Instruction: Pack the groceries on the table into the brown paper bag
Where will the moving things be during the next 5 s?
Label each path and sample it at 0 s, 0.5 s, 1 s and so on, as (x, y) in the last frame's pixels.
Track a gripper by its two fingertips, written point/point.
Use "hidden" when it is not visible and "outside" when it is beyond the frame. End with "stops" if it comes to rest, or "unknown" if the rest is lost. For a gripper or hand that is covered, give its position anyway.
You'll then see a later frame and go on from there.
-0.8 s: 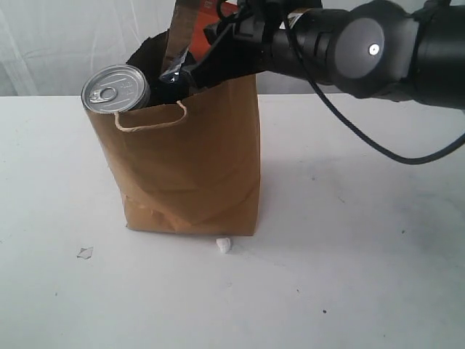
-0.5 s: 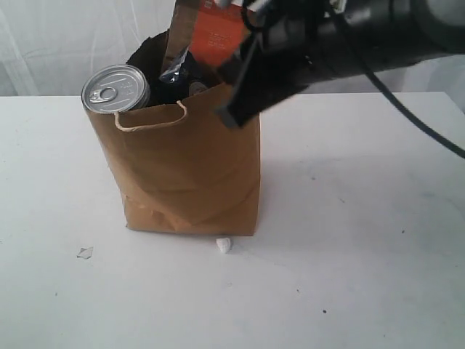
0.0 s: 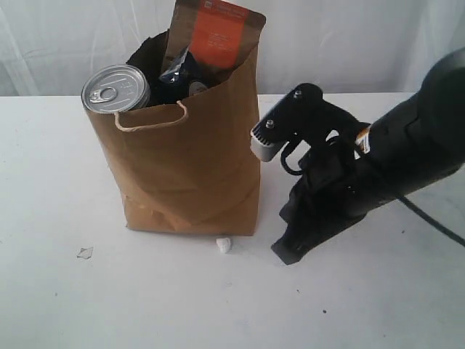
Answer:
robot's right gripper: (287, 217)/(287, 217) (210, 252)/(232, 236) (200, 256)/(223, 242) (218, 253)/(218, 252) (214, 250)/(231, 237) (201, 241)/(230, 225) (209, 252)/(230, 241) (232, 267)/(235, 265) outside (188, 53)/(191, 52) (187, 38)/(214, 28)

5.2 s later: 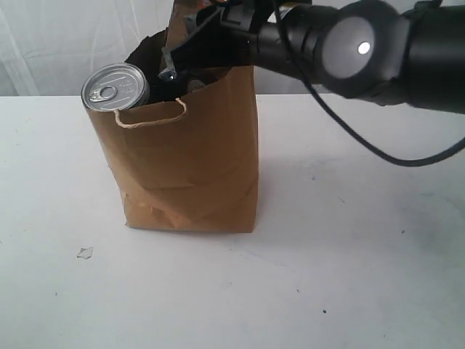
robot's right gripper: (190, 24)/(217, 13) (391, 38)/(391, 37) outside outside outside (445, 105)/(445, 105) outside stops

